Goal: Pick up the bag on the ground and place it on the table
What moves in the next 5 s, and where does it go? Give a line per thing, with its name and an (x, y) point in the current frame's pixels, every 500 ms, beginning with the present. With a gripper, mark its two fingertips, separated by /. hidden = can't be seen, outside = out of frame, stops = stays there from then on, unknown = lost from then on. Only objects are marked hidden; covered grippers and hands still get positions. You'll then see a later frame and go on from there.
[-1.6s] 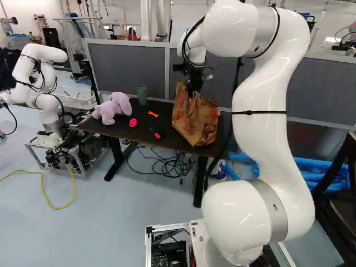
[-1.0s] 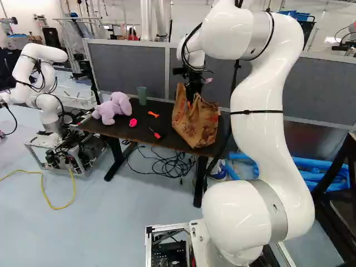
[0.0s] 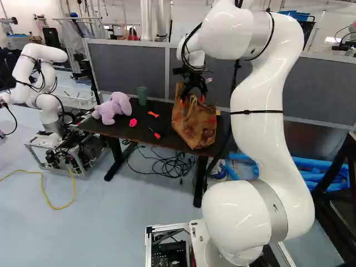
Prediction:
brown paper bag: (194, 120) (194, 120) (194, 120) (194, 120) (194, 120) (194, 120) (193, 119) (192, 117) (190, 112) (188, 107) (186, 102)
robot's right gripper: (184, 107)/(201, 103) (184, 105)/(201, 101) (184, 101)/(201, 96) (184, 97)/(203, 92) (186, 93)/(205, 88) (187, 91)/(207, 86) stops

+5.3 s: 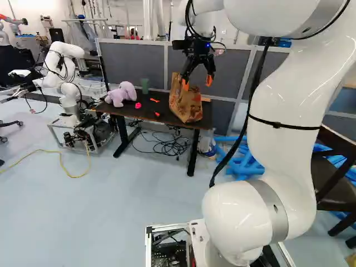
robot's right gripper: (187, 91)/(207, 86) (187, 91)/(207, 86) (187, 91)/(207, 86) (186, 92)/(207, 88) (185, 95)/(205, 90) (184, 99)/(204, 94) (182, 104)/(203, 98) (181, 108)/(202, 103) (181, 112)/(202, 108) (181, 115)/(204, 112) (182, 117)/(205, 115)

